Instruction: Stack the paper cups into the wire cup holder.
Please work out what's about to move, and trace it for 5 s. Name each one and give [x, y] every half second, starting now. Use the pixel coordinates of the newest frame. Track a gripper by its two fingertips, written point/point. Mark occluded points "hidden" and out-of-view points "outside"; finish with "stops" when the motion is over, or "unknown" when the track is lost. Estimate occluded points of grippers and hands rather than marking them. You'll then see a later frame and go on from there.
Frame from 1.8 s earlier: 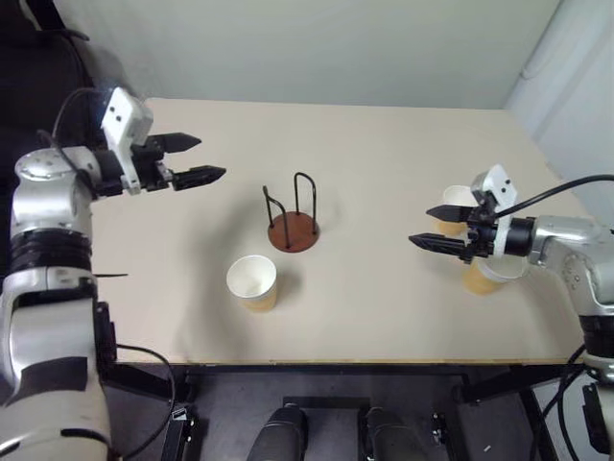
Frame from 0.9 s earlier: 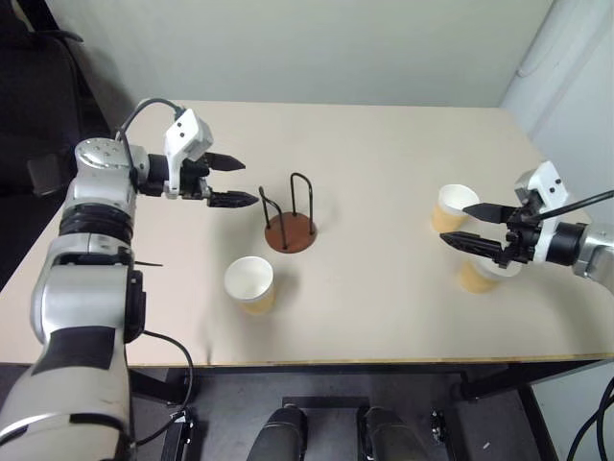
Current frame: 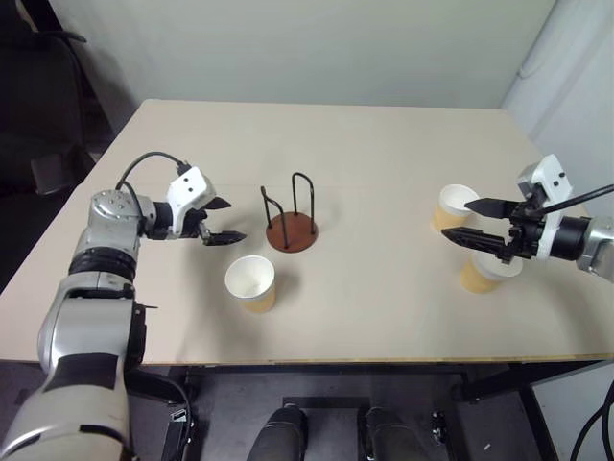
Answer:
wire cup holder with wooden base: [292, 217] [292, 217] [292, 217] [293, 218] [299, 222] [326, 231] [351, 238] stops
left gripper: [231, 206]/[247, 235] [241, 203]/[259, 231] [259, 196]/[276, 224] [276, 202]/[282, 209] [282, 206]/[286, 211] [309, 211]/[312, 216] [335, 215]/[338, 220] [336, 213]/[342, 236] [338, 206]/[346, 238] [319, 202]/[325, 236] [288, 178]/[298, 212]
right gripper: [463, 205]/[441, 230] [461, 205]/[439, 231] [458, 206]/[436, 231] [457, 203]/[436, 229] [457, 203]/[436, 229] [457, 210]/[436, 236] [468, 210]/[444, 235] [469, 209]/[445, 235] [468, 209]/[445, 235] [470, 202]/[446, 228] [475, 190]/[449, 216]

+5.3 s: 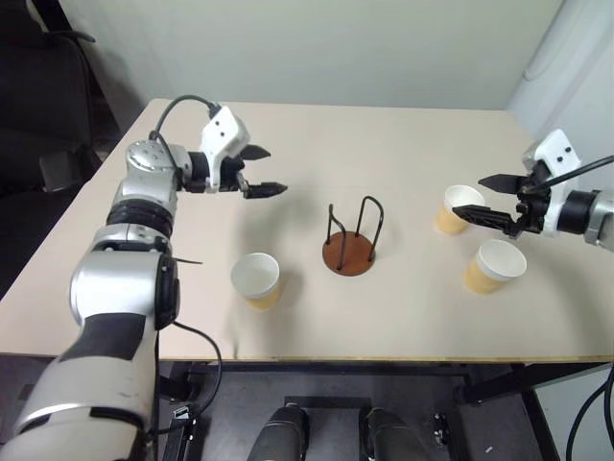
tan and white paper cup: [456, 209] [456, 209] [456, 209] [458, 206] [457, 203] [440, 184] [396, 153] [369, 169] [363, 190] [357, 210] [353, 231]
left gripper: [271, 155]/[288, 187] [285, 158]/[296, 187] [290, 162]/[297, 194] [286, 159]/[294, 193] [290, 164]/[295, 200] [292, 171]/[296, 208] [293, 174]/[295, 210] [290, 172]/[290, 209] [285, 173]/[284, 210] [283, 174]/[282, 211] [284, 182]/[283, 218]
right gripper: [478, 181]/[452, 208] [475, 180]/[453, 210] [462, 181]/[445, 213] [464, 199]/[452, 230] [457, 207]/[450, 219] [438, 190]/[432, 198] [395, 159]/[388, 168] [368, 173]/[362, 182] [363, 195]/[356, 205] [357, 201]/[351, 222] [367, 191]/[360, 228]

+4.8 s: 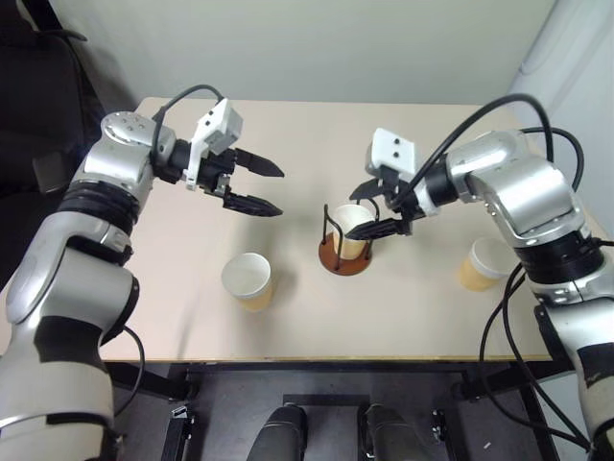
tan and white paper cup: [492, 266] [492, 266] [492, 266] [492, 266] [494, 266] [495, 262] [476, 206] [413, 178] [394, 185] [375, 192] [364, 217]
left gripper: [284, 176]/[283, 212] [285, 192]/[282, 227] [294, 190]/[291, 226] [302, 178]/[298, 217] [300, 178]/[296, 218] [297, 181]/[294, 220] [295, 187]/[291, 226] stops
right gripper: [349, 198]/[344, 235] [395, 182]/[384, 217] [455, 230]/[448, 274] [490, 254]/[485, 298] [495, 263]/[490, 291] [493, 270]/[490, 280] [478, 217]/[472, 228] [416, 189]/[409, 200] [397, 196]/[390, 206] [378, 203]/[372, 213] [363, 214]/[364, 243]

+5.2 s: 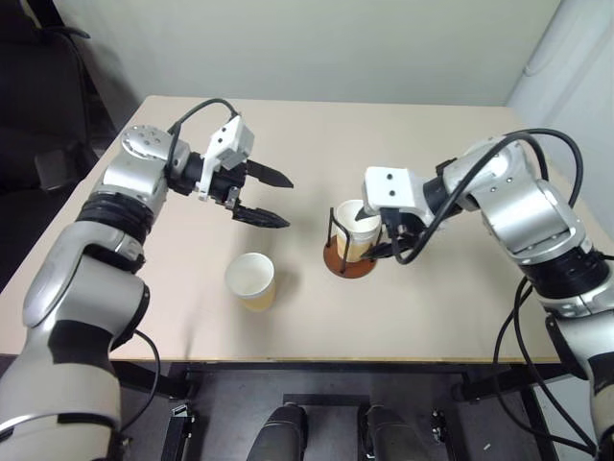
tan and white paper cup: [251, 282] [251, 282] [251, 282] [251, 282] [251, 282] [251, 282] [251, 282] [251, 282] [251, 282] [243, 278] [239, 266]
left gripper: [294, 186]/[290, 225] [278, 193]/[270, 232] [258, 201]/[244, 241] [251, 212]/[235, 250] [259, 227]/[242, 267] [258, 232]/[242, 272] [259, 229]/[243, 269] [263, 232]/[246, 271] [271, 239]/[250, 277] [268, 257]/[242, 287] [262, 256]/[255, 262]
right gripper: [355, 219]/[360, 256] [371, 200]/[374, 250] [398, 184]/[399, 238] [419, 174]/[418, 232] [428, 165]/[426, 225] [425, 153]/[424, 214] [422, 129]/[418, 191] [424, 124]/[419, 186] [425, 124]/[420, 187] stops

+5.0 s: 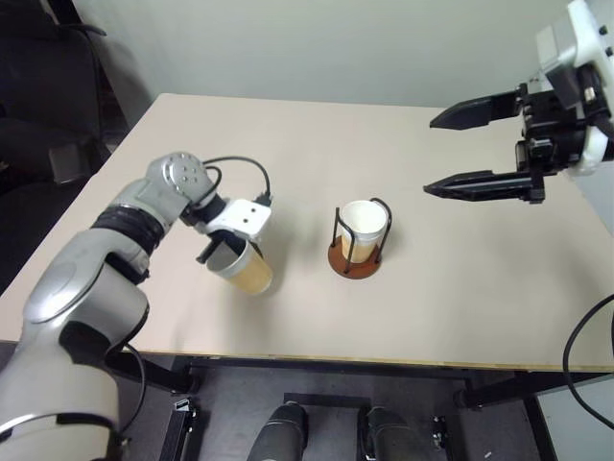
tan and white paper cup: [239, 266] [262, 218] [311, 184] [343, 178] [353, 183] [351, 185] [352, 191] [355, 194] [365, 201] [365, 197] [368, 191]
left gripper: [262, 256]/[255, 262] [283, 207]/[276, 213] [331, 169]/[324, 177] [363, 161]/[356, 169] [375, 168]/[367, 176] [373, 170]/[366, 179] [374, 178]/[366, 186] [375, 181]/[366, 188] [390, 179]/[366, 202] [391, 176]/[369, 198] [388, 174]/[375, 190]
right gripper: [430, 125]/[423, 188] [459, 115]/[450, 176] [493, 103]/[479, 163] [504, 104]/[489, 164] [504, 107]/[489, 167] [504, 107]/[489, 167] [509, 105]/[494, 166] [506, 109]/[491, 170] stops

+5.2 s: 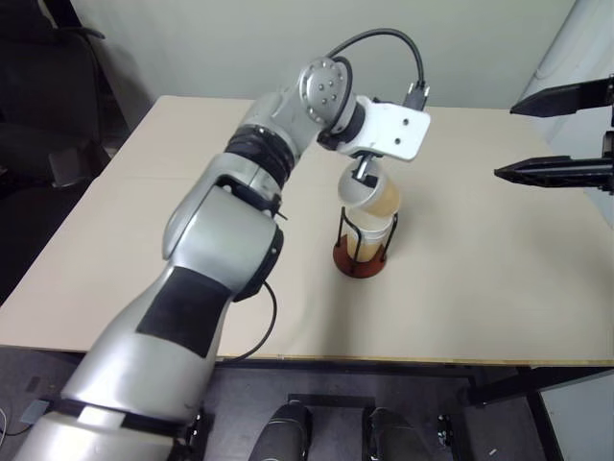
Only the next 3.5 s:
tan and white paper cup: [368, 229] [368, 229] [368, 229] [367, 229] [356, 226] stops
tan and white paper cup: [369, 189] [360, 199] [354, 194] [353, 195] [347, 201] [353, 215] [357, 221] [357, 221]
left gripper: [387, 174]/[378, 186] [378, 181]/[369, 190] [375, 179]/[367, 186] [374, 182]/[367, 190] [367, 191]/[360, 199] [388, 146]/[381, 182] [329, 132]/[333, 165] [259, 130]/[272, 151]
right gripper: [509, 111]/[494, 172] [511, 111]/[495, 171] [511, 109]/[496, 171] [516, 107]/[499, 169] [515, 110]/[499, 171] [513, 115]/[496, 174] [510, 129]/[489, 176] [489, 156]/[465, 192]

